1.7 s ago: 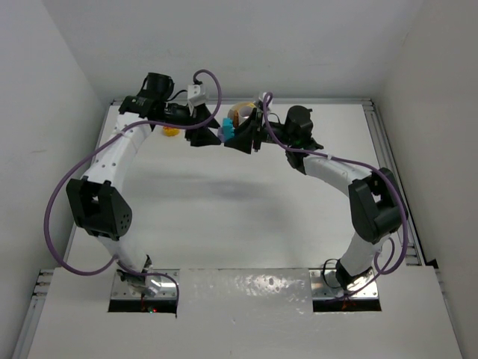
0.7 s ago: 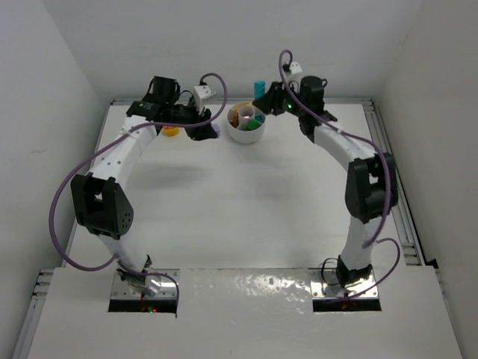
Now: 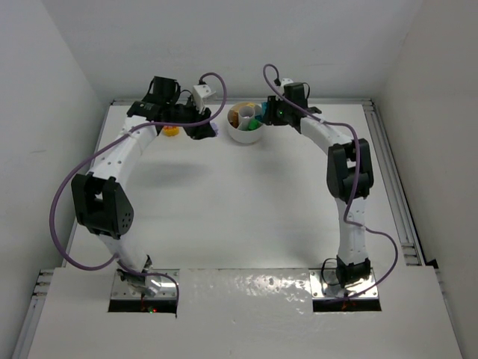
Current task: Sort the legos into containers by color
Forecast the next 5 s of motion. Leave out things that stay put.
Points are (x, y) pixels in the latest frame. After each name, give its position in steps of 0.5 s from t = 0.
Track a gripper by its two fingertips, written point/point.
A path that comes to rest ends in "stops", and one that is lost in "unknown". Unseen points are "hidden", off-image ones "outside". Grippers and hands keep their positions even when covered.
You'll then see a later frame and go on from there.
teal lego brick: (265, 111) (258, 106) (258, 105) (260, 105) (264, 100) (267, 100) (264, 106) (261, 112) (261, 109) (259, 112) (257, 117)
robot's right gripper: (263, 120)/(270, 120) (256, 113)/(263, 112) (256, 112)/(262, 111) (261, 113)/(267, 111) (264, 113)/(271, 111) (267, 106)/(274, 105) (261, 119)/(268, 118) (262, 125)/(268, 124) (259, 117)/(266, 118) (254, 123)/(261, 125) (251, 128)/(257, 130)

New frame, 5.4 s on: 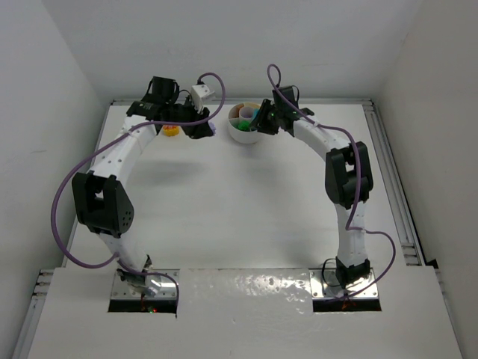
lavender lego piece: (211, 129) (211, 129) (210, 132) (209, 135) (213, 129) (214, 128) (214, 128) (227, 122) (246, 114) stops
robot's left gripper: (209, 127)/(213, 132) (209, 127)/(213, 133) (209, 127)/(212, 133) (207, 135)/(208, 143) (211, 124)/(213, 133) (213, 122)/(215, 131) (212, 117)/(216, 132) (187, 107)/(206, 129) (175, 114)/(198, 130) stops
robot's right gripper: (251, 127)/(257, 130) (250, 126)/(258, 130) (246, 121)/(255, 123) (211, 125)/(221, 124) (211, 130)/(217, 130) (210, 125)/(213, 125) (211, 126)/(213, 126) (237, 95)/(243, 95) (249, 115)/(256, 115) (248, 112)/(254, 111) (248, 112)/(255, 111)

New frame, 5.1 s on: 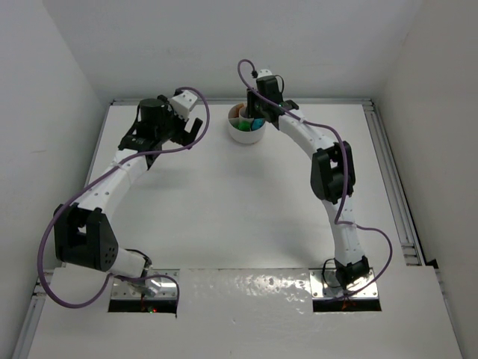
robot's left gripper: (173, 117)/(196, 132) (168, 115)/(193, 129) (163, 115)/(189, 128) (164, 114)/(189, 125) (157, 123)/(181, 126) (154, 130)/(178, 131) (160, 131)/(182, 131) (166, 132)/(180, 130) (161, 130)/(183, 128) (165, 128)/(179, 126) (168, 131)/(182, 130)
robot's right gripper: (248, 111)/(255, 111) (248, 111)/(254, 110) (246, 110)/(254, 109) (241, 108)/(256, 107) (240, 93)/(256, 92) (240, 103)/(256, 101) (240, 105)/(256, 102) (241, 107)/(257, 103) (242, 109)/(258, 105) stops

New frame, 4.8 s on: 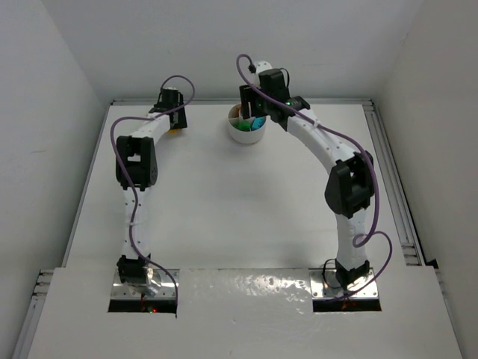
yellow-orange rounded lego: (174, 128) hidden (201, 123) (204, 138) (205, 139) (205, 139) (206, 139) (205, 139) (203, 136) (205, 130) hidden
small green lego brick: hidden hidden (206, 115) (210, 131) (210, 132) (210, 131) (212, 130) (221, 126) (232, 121) (252, 115) (243, 125)
dark purple lego brick: hidden hidden (211, 110) (216, 127) (217, 128) (217, 127) (220, 126) (229, 122) (240, 119) (259, 114) (252, 124)
robot's left gripper: (166, 128)/(180, 126) (178, 121)/(191, 127) (202, 117)/(207, 135) (205, 127)/(208, 146) (206, 126)/(209, 145) (206, 125)/(209, 144) (206, 126)/(209, 145) (205, 131)/(209, 149) (200, 129)/(208, 145) (202, 124)/(213, 135) (204, 157)/(209, 171)
robot's right gripper: (242, 110)/(258, 106) (255, 100)/(267, 99) (222, 115)/(233, 111) (213, 116)/(221, 114) (209, 124)/(214, 124) (210, 124)/(213, 124) (213, 123)/(216, 123) (228, 115)/(231, 116) (233, 113)/(237, 114) (258, 105)/(263, 106) (245, 118)/(250, 118)

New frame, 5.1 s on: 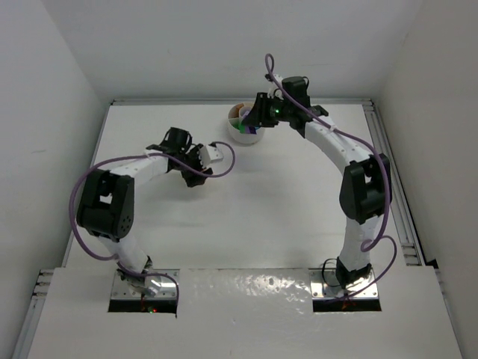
small green lego brick: (242, 127) (244, 128) (243, 130) (233, 134) (226, 133) (226, 133) hidden hidden hidden hidden hidden
dark purple lego brick: (250, 126) (252, 127) (251, 129) (241, 133) (233, 134) (235, 131) (252, 105) (252, 96) (248, 107) (243, 110) (241, 110)
robot's left gripper: (200, 168)/(204, 182) (198, 178)/(201, 193) (203, 165)/(204, 189) (219, 130)/(225, 158) (226, 130)/(232, 150) (228, 132)/(231, 141) (204, 135)/(210, 141) (199, 140)/(205, 145) (197, 143)/(203, 149) stops
robot's right gripper: (244, 122)/(250, 122) (245, 123)/(251, 123) (246, 125)/(251, 125) (229, 133)/(234, 133) (225, 130)/(230, 130) (225, 131)/(229, 130) (251, 93)/(256, 94) (245, 93)/(251, 92) (243, 100)/(249, 98) (241, 106)/(246, 103) (241, 110)/(248, 106)

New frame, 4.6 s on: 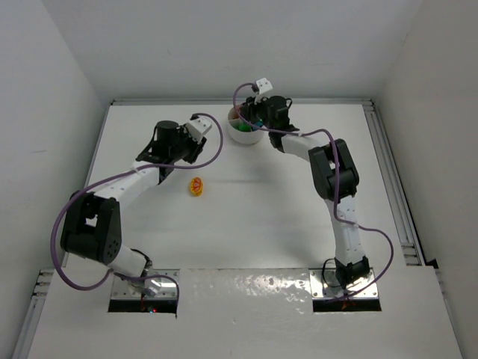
robot's left gripper: (196, 143)/(202, 148) (195, 144)/(201, 149) (195, 144)/(201, 149) (195, 143)/(201, 149) (198, 143)/(203, 148) (206, 134)/(211, 142) (208, 132)/(213, 140) (207, 132)/(212, 140) (190, 126)/(210, 146) (167, 139)/(193, 149) (165, 140)/(191, 149)
robot's right gripper: (241, 108)/(247, 105) (241, 110)/(248, 107) (238, 112)/(250, 106) (236, 112)/(250, 104) (238, 105)/(253, 98) (205, 133)/(216, 125) (203, 140)/(211, 134) (204, 137)/(208, 135) (211, 122)/(217, 120) (233, 122)/(239, 120) (234, 118)/(240, 117)

